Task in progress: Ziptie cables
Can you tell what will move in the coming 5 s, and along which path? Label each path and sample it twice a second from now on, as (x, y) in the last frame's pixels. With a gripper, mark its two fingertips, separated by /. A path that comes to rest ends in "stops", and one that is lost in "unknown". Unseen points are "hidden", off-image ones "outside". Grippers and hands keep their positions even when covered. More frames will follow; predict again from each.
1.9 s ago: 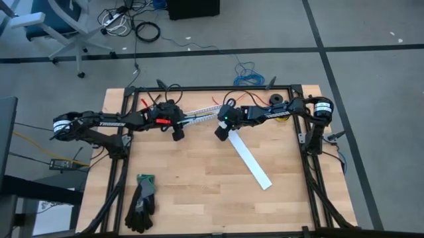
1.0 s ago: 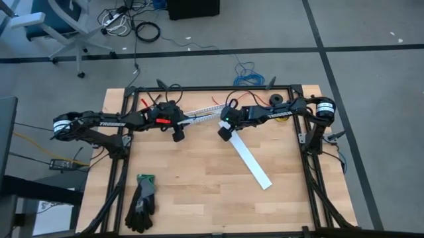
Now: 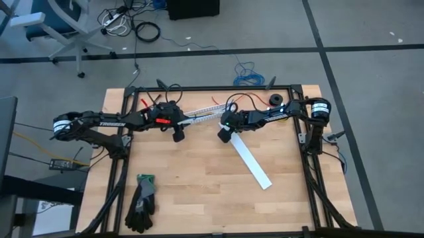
white duct cover strip: (244, 155) (250, 150) (251, 152) (256, 157) (263, 166) (268, 171) (269, 170) stops
white slotted cable duct: (197, 116) (197, 116) (197, 116) (197, 116) (198, 116) (195, 116) (189, 120) (185, 131) (185, 138) stops
black cable bundle: (198, 116) (198, 116) (198, 116) (198, 116) (198, 116) (196, 116) (191, 120) (186, 131) (186, 138) stops
robot's left gripper: (189, 118)/(191, 124) (191, 114)/(193, 121) (196, 94)/(199, 101) (212, 108)/(214, 114) (219, 110)/(221, 116) (219, 114)/(219, 116) (205, 127)/(205, 128) (199, 141)/(199, 142) (202, 141)/(200, 145) (214, 137)/(212, 142) (198, 111)/(198, 116)
robot's right gripper: (224, 134)/(233, 125) (226, 133)/(231, 128) (227, 136)/(232, 129) (230, 140)/(235, 134) (241, 148)/(247, 141) (244, 150)/(250, 144) stops

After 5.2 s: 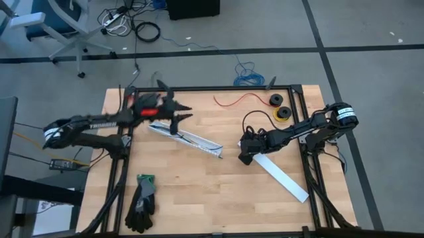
robot's left gripper: (192, 109)/(193, 115) (200, 130)/(199, 136) (209, 134)/(206, 145) (212, 138)/(208, 150) (213, 140)/(209, 152) (212, 141)/(207, 154) (217, 141)/(211, 156) stops

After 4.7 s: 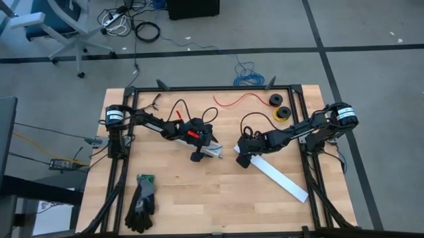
white duct cover strip: (270, 173) (270, 173) (265, 173) (262, 171) (261, 168) (259, 166) (259, 163) (260, 162) (258, 163) (259, 158) (259, 158)
robot's right gripper: (239, 154)/(244, 147) (239, 154)/(244, 147) (234, 157)/(238, 149) (224, 157)/(227, 148) (225, 156)/(227, 148) (226, 155)/(228, 147) (226, 156)/(228, 148) (226, 156)/(228, 147) (225, 154)/(227, 144) (224, 156)/(226, 145) (221, 154)/(222, 144)

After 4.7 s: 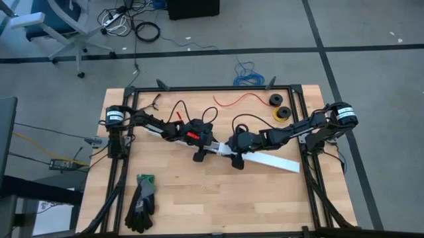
robot's left gripper: (219, 143)/(216, 153) (218, 143)/(216, 153) (219, 143)/(216, 153) (218, 143)/(216, 153) (220, 141)/(218, 151) (217, 138)/(216, 149) (215, 136)/(214, 149) (210, 140)/(209, 151) stops
robot's right gripper: (224, 156)/(225, 145) (222, 152)/(223, 146) (224, 150)/(224, 149) (214, 149)/(214, 149) (215, 148)/(215, 148) (215, 146)/(215, 146) (218, 144)/(218, 144) stops

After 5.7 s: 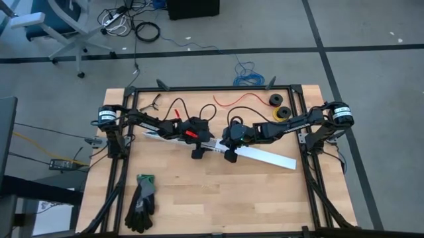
robot's right gripper: (220, 143)/(220, 143) (221, 144)/(221, 144) (226, 145)/(226, 145) (225, 147)/(225, 143) (225, 151)/(227, 140) (229, 153)/(232, 141) (229, 152)/(231, 142) stops

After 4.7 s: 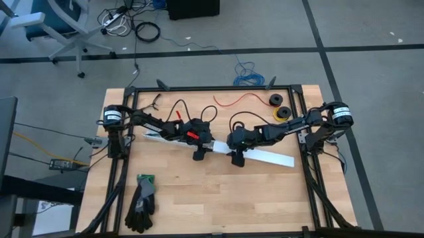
white duct cover strip: (254, 154) (256, 153) (256, 152) (256, 152) (257, 153) (259, 150) (260, 151) (260, 158) (261, 164) stops
robot's right gripper: (226, 155)/(227, 146) (229, 153)/(230, 144) (229, 152)/(230, 143) (229, 151)/(231, 143) (230, 153)/(232, 144) (229, 152)/(230, 143) (228, 150)/(229, 142) (227, 149)/(228, 140) (225, 146)/(226, 138) (231, 148)/(233, 142) (240, 157)/(242, 151)

